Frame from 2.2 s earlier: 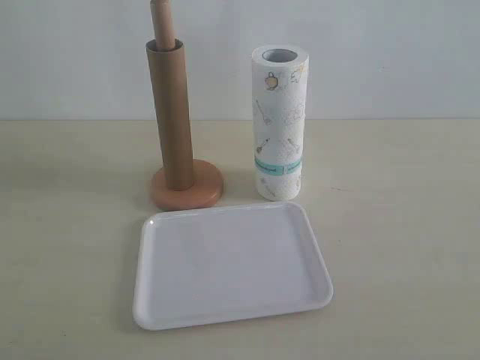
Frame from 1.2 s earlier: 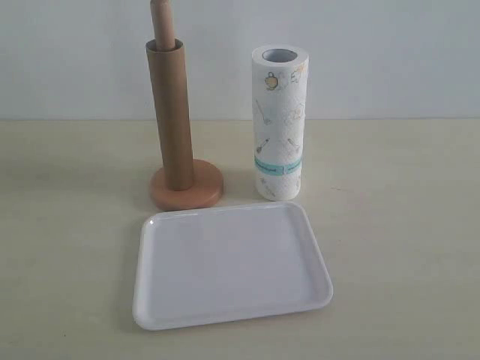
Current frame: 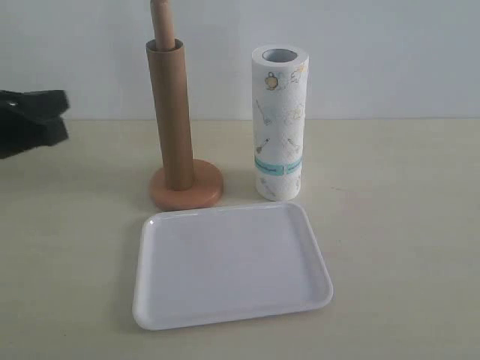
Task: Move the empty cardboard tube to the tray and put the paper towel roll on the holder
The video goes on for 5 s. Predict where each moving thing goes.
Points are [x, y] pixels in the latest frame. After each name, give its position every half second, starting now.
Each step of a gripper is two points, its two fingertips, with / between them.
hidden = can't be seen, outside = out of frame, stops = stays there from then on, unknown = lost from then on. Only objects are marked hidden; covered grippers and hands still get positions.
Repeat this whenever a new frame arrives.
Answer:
brown cardboard tube: [172, 115] [172, 115] [172, 115] [172, 110] [158, 94] [88, 29] [130, 132] [182, 136] [199, 157] [208, 196] [218, 234]
robot's left gripper: [55, 97]/[58, 97] [144, 111]/[149, 113] [139, 81]/[169, 94] [169, 85]/[197, 98] [168, 44]/[192, 52] outside [133, 131]/[153, 149] [210, 91]/[234, 131] [200, 184]/[214, 224] [252, 211]/[259, 249] [255, 227]/[267, 260]

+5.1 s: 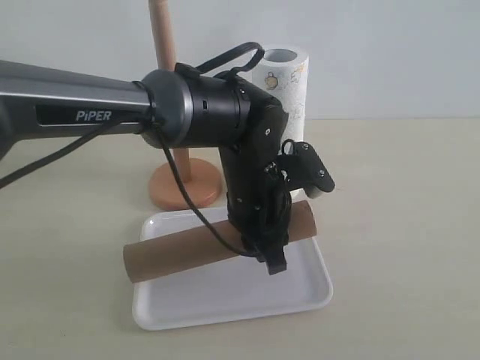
brown cardboard tube: [220, 242] [218, 250] [217, 256] [219, 267] [222, 287] [224, 297] stops
robot's left gripper: [256, 226]/[268, 259] [255, 228]/[267, 261] [249, 228]/[263, 268] [270, 158]/[273, 164] [237, 181]/[239, 184] [96, 232]/[99, 236] outside outside outside stops

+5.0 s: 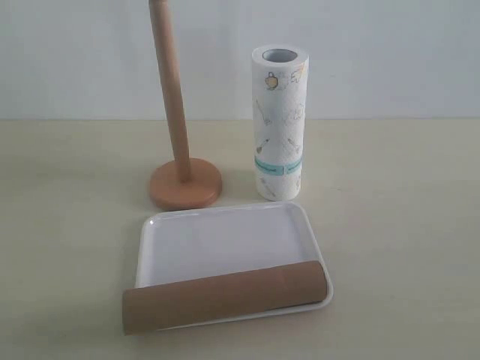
printed white paper towel roll: [279, 122] [279, 122] [279, 122] [279, 122] [279, 122] [279, 122] [279, 122] [279, 122] [276, 122] [278, 120] [293, 65]
robot's right gripper: outside outside outside outside outside [397, 142]/[398, 141] [308, 147]/[327, 139] [282, 145]/[346, 124] [247, 118]/[304, 101] [252, 106]/[295, 98] outside

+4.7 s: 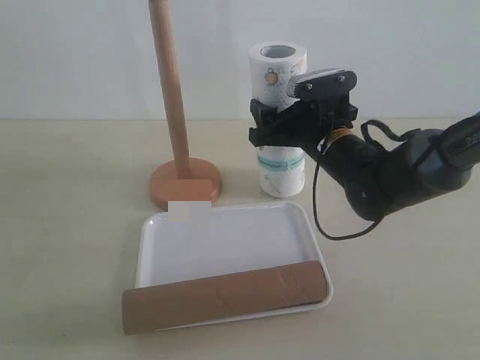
printed white paper towel roll: [280, 119] [301, 29] [229, 2] hidden [163, 2] [158, 12] [154, 30] [162, 43] [171, 55] [182, 69] [192, 91]
wooden paper towel holder: [179, 127] [179, 127] [179, 127] [179, 127] [179, 127] [178, 126] [178, 127] [181, 129] [183, 131] [187, 131] [190, 130]
robot's right gripper: [254, 102]/[297, 92] outside outside outside outside outside outside outside outside [159, 19]/[210, 23] [166, 60]/[214, 58]

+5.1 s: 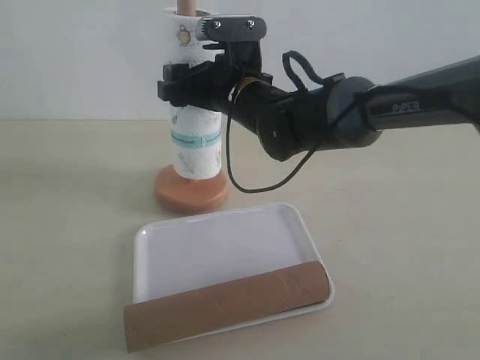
printed white paper towel roll: [194, 95] [196, 112] [195, 115] stops
robot's right gripper: [167, 69]/[214, 66] [164, 81]/[218, 76] [158, 50]/[221, 47] [164, 5]/[237, 7] [191, 53]/[264, 39] [293, 111]/[299, 109] [304, 48]/[310, 45] [464, 188]/[470, 183] [477, 265]/outside [457, 325]/[462, 320] outside

